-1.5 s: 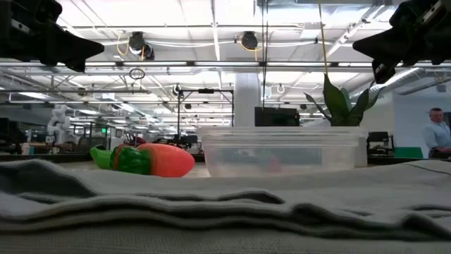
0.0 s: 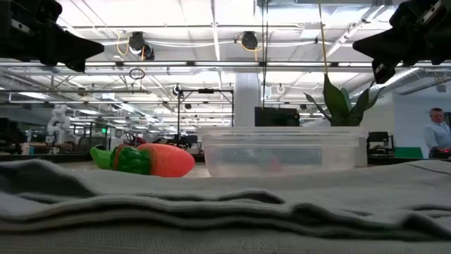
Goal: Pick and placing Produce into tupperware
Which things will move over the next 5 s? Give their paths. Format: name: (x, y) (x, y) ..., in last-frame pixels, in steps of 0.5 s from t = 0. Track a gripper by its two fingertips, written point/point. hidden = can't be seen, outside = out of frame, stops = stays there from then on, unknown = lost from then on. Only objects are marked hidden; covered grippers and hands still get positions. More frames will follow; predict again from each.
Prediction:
robot's left gripper: (103, 49)/(102, 48) (103, 49)/(102, 48) (103, 49)/(102, 48) (103, 49)/(102, 48) (104, 33)/(103, 32) (106, 22)/(105, 20) (120, 58)/(119, 57) (121, 61)/(120, 60) (122, 54)/(121, 52) (122, 56)/(121, 55) (122, 61)/(121, 60)
robot's right gripper: (354, 48)/(354, 48) (354, 48)/(354, 48) (354, 48)/(354, 48) (354, 45)/(354, 45) (354, 24)/(354, 24) (349, 35)/(349, 35) (343, 59)/(343, 59) (342, 58)/(342, 58) (326, 73)/(326, 75) (300, 69)/(300, 72) (280, 57)/(280, 57)

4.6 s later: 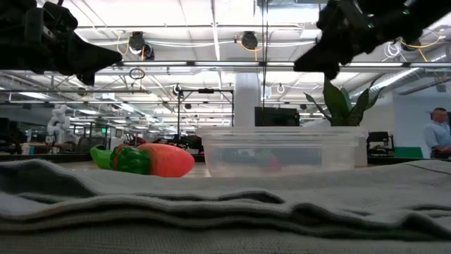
robot's left gripper: (122, 58)/(121, 57) (122, 61)/(121, 60) (122, 62)/(121, 61) (122, 63)/(121, 62) (122, 65)/(121, 64) (122, 66)/(121, 65) (122, 67)/(121, 66) stops
robot's right gripper: (294, 64)/(294, 67) (278, 57)/(278, 57) (281, 84)/(281, 84) (277, 105)/(277, 105) (265, 111)/(265, 111) (263, 109)/(263, 109) (266, 109)/(259, 110) (274, 127)/(255, 129) (277, 140)/(259, 141) (275, 139)/(257, 140) (278, 146)/(259, 147)

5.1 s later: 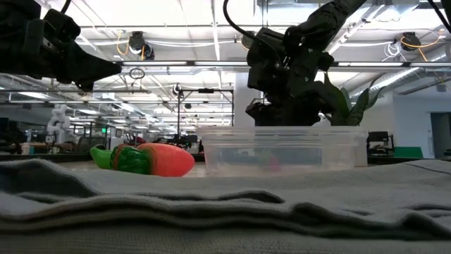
red toy strawberry: (269, 161) (269, 161) (269, 161) (269, 161) (269, 161) (273, 145) (258, 98) (249, 80) (245, 87) (251, 123) (249, 131)
robot's right gripper: (277, 145)/(258, 147) (279, 157)/(261, 157) (275, 158)/(257, 157) (275, 172)/(259, 170) (272, 171)/(262, 170) (277, 148)/(268, 149) (259, 98)/(250, 101) (253, 84)/(244, 89) (248, 92)/(235, 96) (259, 134)/(242, 135) (258, 140)/(239, 139)

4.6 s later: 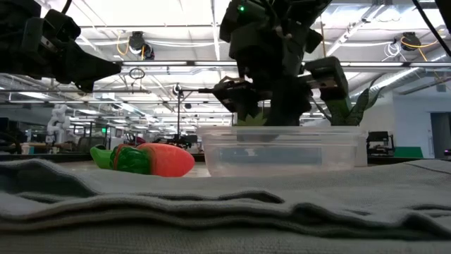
red toy strawberry: (252, 128) (249, 131) (248, 147) (246, 153) (244, 159) stops
robot's right gripper: (265, 139)/(246, 140) (257, 144)/(238, 142) (258, 156)/(239, 154) (257, 155)/(237, 153) (258, 156)/(237, 153) (247, 137)/(232, 135) (231, 118)/(231, 118) (237, 0)/(237, 0) outside (321, 47)/(321, 47) (325, 54)/(325, 54)

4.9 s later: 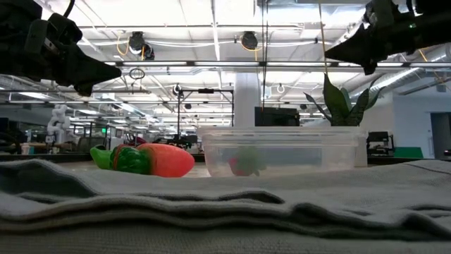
robot's left gripper: (121, 74)/(120, 73) (121, 74)/(121, 73) (121, 79)/(121, 78) (122, 56)/(121, 55) (140, 21)/(139, 19) (177, 14)/(177, 12) (182, 34)/(182, 32) (161, 69)/(161, 68) (146, 87)/(146, 85) (142, 95)/(142, 93) (146, 104)/(144, 93)
robot's right gripper: (325, 56)/(325, 56) (338, 41)/(338, 41) (338, 53)/(338, 53) (338, 59)/(338, 59) (338, 60)/(338, 60) (338, 63)/(338, 63) (338, 63)/(338, 63) (338, 63)/(338, 63) (338, 66)/(338, 66) (339, 68)/(339, 68) (339, 70)/(339, 70)

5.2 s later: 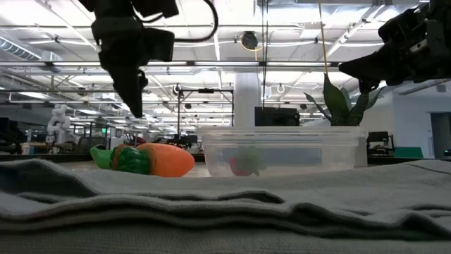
green toy pea pod: (118, 158) (118, 158) (118, 158) (118, 158) (118, 158) (118, 158) (119, 158) (122, 158) (125, 143) (144, 93) (154, 74)
robot's left gripper: (142, 119)/(138, 108) (136, 151)/(129, 146) (142, 157)/(135, 156) (142, 158)/(134, 157) (143, 167)/(134, 169) (139, 171)/(130, 176) (137, 172)/(127, 176) (135, 168)/(130, 169) (135, 156)/(131, 156) (151, 97)/(148, 94) (163, 84)/(162, 80)

